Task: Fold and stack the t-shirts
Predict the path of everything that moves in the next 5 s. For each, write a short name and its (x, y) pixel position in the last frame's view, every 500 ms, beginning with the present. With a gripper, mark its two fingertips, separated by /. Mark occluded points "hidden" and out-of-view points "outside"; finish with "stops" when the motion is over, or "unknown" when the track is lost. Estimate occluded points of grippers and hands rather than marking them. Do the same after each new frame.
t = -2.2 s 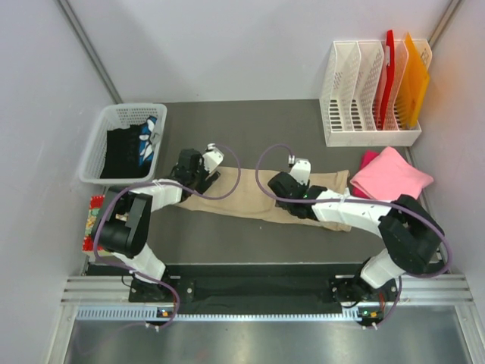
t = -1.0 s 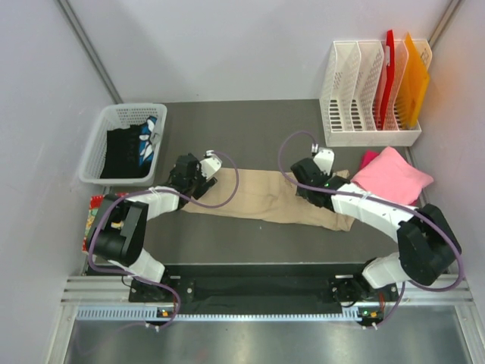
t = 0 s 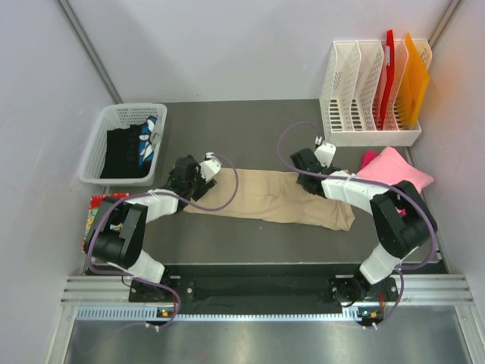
robot's left gripper: (183, 172)/(198, 187) (181, 172)/(196, 188) (172, 176)/(189, 194) (172, 184)/(188, 201) (164, 176)/(181, 191) (169, 191)/(185, 209) (174, 173)/(191, 189) (175, 170)/(193, 184) (178, 175)/(195, 190) (180, 174)/(197, 189) (178, 175)/(196, 185)
robot's right gripper: (307, 178)/(316, 181) (321, 165)/(330, 169) (305, 186)/(319, 190) (302, 191)/(315, 194) (308, 187)/(320, 191) (314, 190)/(327, 194) (298, 194)/(312, 198) (299, 205)/(312, 208) (309, 215)/(320, 219) (322, 224)/(334, 229) (315, 221)/(327, 225)

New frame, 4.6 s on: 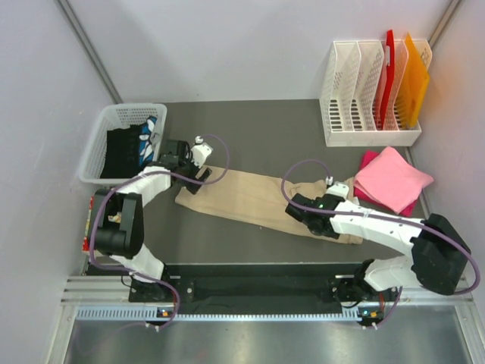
tan t-shirt: (271, 205) (271, 205) (271, 205) (268, 204) (257, 201) (261, 202) (272, 204) (276, 203) stops
robot's left gripper: (181, 172)/(199, 187) (179, 177)/(196, 186) (186, 178)/(195, 183) (189, 184)/(189, 184) (172, 180)/(172, 180) (203, 182)/(203, 182) (225, 182)/(225, 182) (242, 184)/(242, 184) (252, 192)/(252, 192) (257, 188)/(268, 194) (218, 167)/(230, 170)

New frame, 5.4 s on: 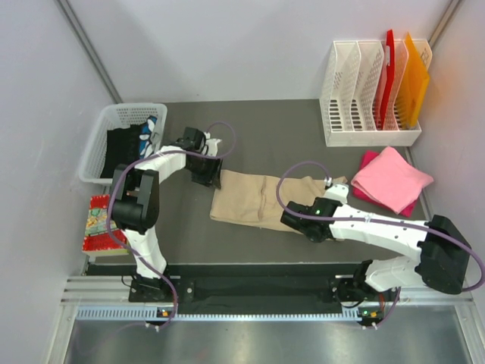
tan t-shirt: (278, 203) (278, 203) (277, 203) (256, 198) (236, 192) (249, 194) (258, 197) (262, 197) stops
robot's left gripper: (210, 185)/(220, 188) (214, 190)/(222, 192) (218, 191)/(218, 191) (192, 179)/(192, 179) (178, 172)/(178, 172) (216, 168)/(216, 168) (253, 176)/(253, 176) (270, 181)/(270, 181) (286, 185)/(286, 185) (282, 191)/(295, 203) (210, 133)/(234, 143)
robot's right gripper: (321, 221)/(331, 225) (320, 222)/(330, 226) (320, 222)/(330, 226) (320, 222)/(330, 225) (320, 221)/(330, 225) (321, 222)/(331, 226) (327, 223)/(337, 227) (329, 223)/(339, 227) (329, 223)/(339, 227) (328, 224)/(337, 228) (294, 202)/(306, 205)

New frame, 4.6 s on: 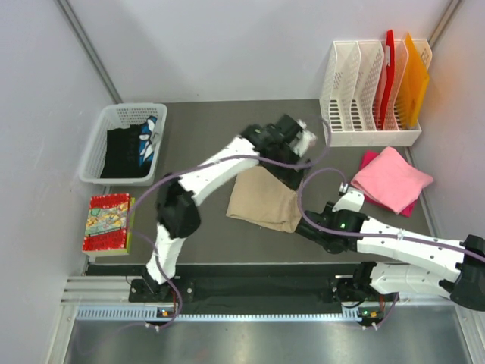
tan t-shirt: (266, 198) (266, 198) (266, 198) (266, 198) (266, 198) (266, 198) (265, 198) (265, 200) (279, 195) (336, 162) (370, 163)
robot's left gripper: (277, 174)/(295, 188) (214, 152)/(237, 161) (213, 169)/(234, 177) (219, 173)/(238, 181) (227, 176)/(244, 186) (230, 178)/(247, 188) (234, 185)/(250, 195) (237, 191)/(253, 201) (226, 178)/(243, 191) (204, 188)/(223, 200) (203, 186)/(222, 197)
robot's right gripper: (326, 223)/(336, 227) (281, 185)/(293, 189) (271, 168)/(279, 172) (272, 173)/(282, 180) (298, 174)/(310, 182) (293, 187)/(305, 196) (284, 181)/(294, 189) (278, 188)/(279, 189) (295, 182)/(295, 182) (343, 143)/(343, 143) (387, 145)/(387, 145)

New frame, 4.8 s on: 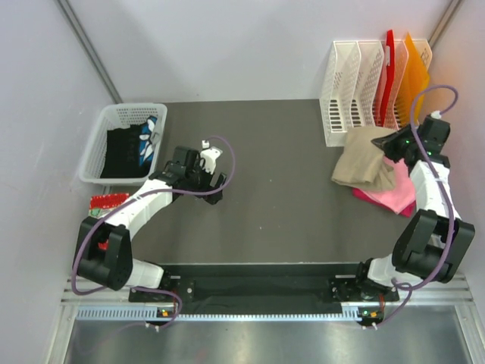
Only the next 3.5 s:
tan t-shirt: (366, 159) (377, 170) (386, 180) (389, 182) (389, 184) (390, 186) (392, 184) (394, 180)
robot's left gripper: (203, 186)/(222, 197) (203, 186)/(222, 197) (203, 186)/(222, 197) (202, 184)/(221, 195) (196, 181)/(215, 192) (186, 177)/(207, 188) (179, 172)/(201, 182) (178, 176)/(200, 185)
robot's right gripper: (373, 142)/(374, 142) (405, 148)/(405, 148) (405, 155)/(415, 179) (424, 135)/(435, 162) (380, 155)/(391, 176) (370, 155)/(383, 176) (312, 138)/(328, 137) (271, 176)/(291, 172)

